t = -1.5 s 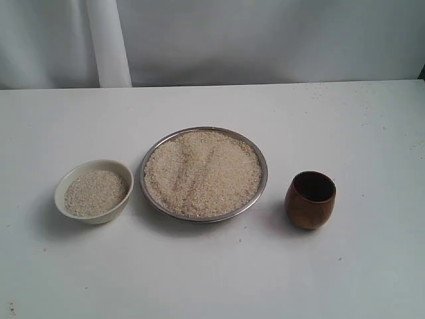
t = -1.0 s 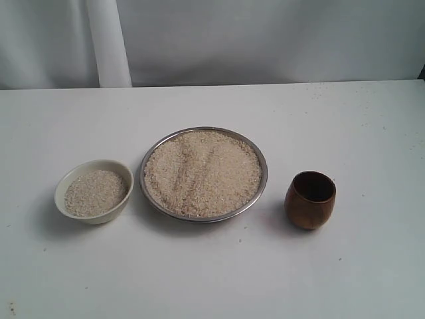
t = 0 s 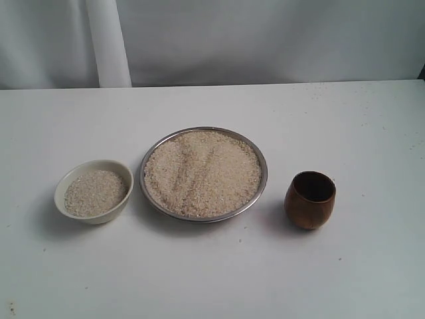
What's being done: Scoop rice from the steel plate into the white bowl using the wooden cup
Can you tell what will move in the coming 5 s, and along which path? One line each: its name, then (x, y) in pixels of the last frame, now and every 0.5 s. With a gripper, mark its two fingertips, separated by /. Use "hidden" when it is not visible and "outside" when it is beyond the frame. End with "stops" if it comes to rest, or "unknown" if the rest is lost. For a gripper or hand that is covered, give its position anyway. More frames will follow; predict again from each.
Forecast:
robot's right gripper: outside (371, 73)/(371, 73) (328, 162)/(328, 162) (339, 212)/(339, 212) (336, 214)/(358, 204) (320, 223)/(373, 195) (312, 229)/(368, 195) (309, 231)/(366, 196) (294, 223)/(347, 189) (281, 222)/(328, 189) (277, 215)/(325, 188)

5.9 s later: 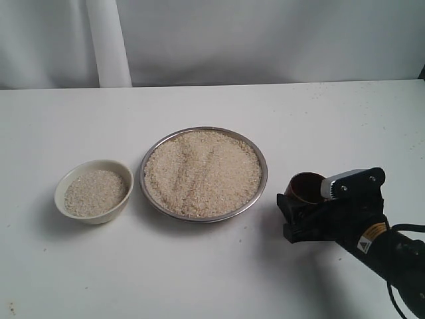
wooden cup: (308, 201) (308, 198) (326, 164) (339, 141) (325, 106) (277, 95) hidden (256, 106) (252, 120) (250, 137) (244, 148)
robot's right gripper: (281, 199)/(318, 186) (281, 199)/(318, 186) (291, 163)/(333, 150) (310, 141)/(357, 129) (299, 123)/(342, 90) (262, 110)/(274, 54) (236, 118)/(229, 70) (248, 129)/(234, 87) (249, 145)/(233, 105) (251, 157)/(234, 120) (245, 168)/(228, 131)

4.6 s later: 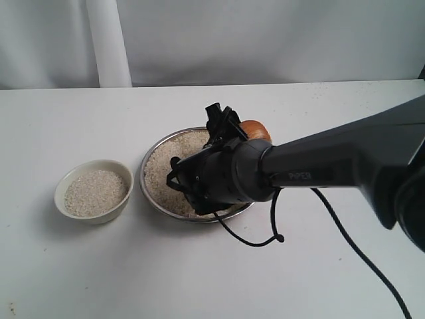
wooden cup: (250, 141) (244, 148) hidden hidden (223, 171) (221, 173) (218, 174) (212, 172) (205, 166) (201, 154) (185, 150)
robot's right gripper: (250, 160)/(233, 123) (244, 170)/(228, 133) (232, 176)/(221, 137) (230, 185)/(221, 145) (212, 192)/(212, 150) (208, 193)/(215, 153) (202, 193)/(216, 156) (189, 188)/(207, 153) (189, 177)/(210, 144) (181, 166)/(206, 134) (156, 157)/(187, 126)

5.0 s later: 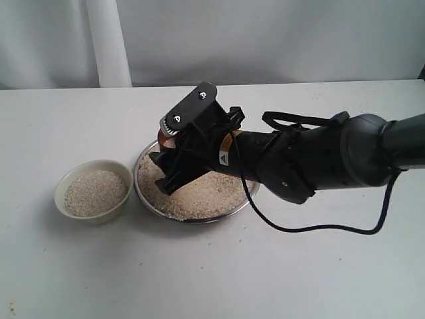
wooden cup: (185, 150) (131, 101) (127, 110) (122, 119) (120, 122) (109, 127) (110, 126) (108, 115) (106, 114) (107, 115) (116, 118)
robot's right gripper: (156, 157)/(187, 126) (112, 122)/(134, 77) (89, 140)/(89, 91) (111, 149)/(93, 108) (118, 139)/(94, 102) (119, 145)/(89, 110) (113, 142)/(80, 109) (113, 129)/(77, 98) (115, 127)/(74, 100) (117, 125)/(72, 103) (110, 130)/(88, 91)

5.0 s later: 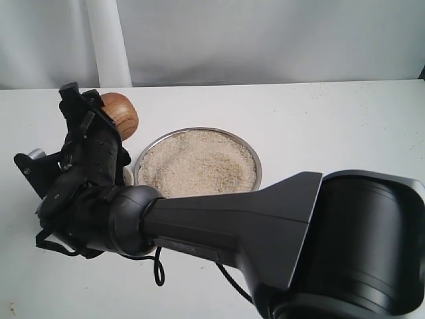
wooden cup: (116, 118) hidden (198, 70) hidden hidden (216, 129) (214, 138) (211, 146) hidden (206, 164) (204, 167)
robot's right gripper: (110, 130)/(88, 91) (104, 93)/(139, 55) (191, 89)/(203, 40) (223, 121)/(206, 82) (225, 135)/(205, 100) (222, 148)/(201, 115) (215, 159)/(195, 126) (213, 170)/(197, 136) (210, 178)/(197, 142) (198, 189)/(192, 151) (193, 191)/(196, 153)

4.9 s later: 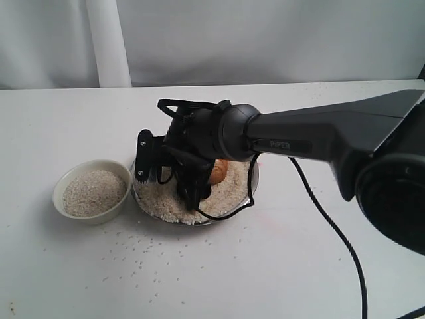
wooden cup: (205, 167) (203, 169) (198, 170) (193, 169) (193, 168) (196, 171) (191, 158) (192, 151) (145, 123) (96, 122) hidden
robot's right gripper: (195, 190)/(196, 152) (186, 190)/(197, 154) (178, 187)/(197, 156) (169, 184)/(191, 154) (169, 180)/(192, 152) (172, 182)/(196, 153) (163, 163)/(191, 134) (165, 161)/(190, 128) (125, 131)/(150, 91) (67, 139)/(82, 90) (94, 164)/(88, 119)

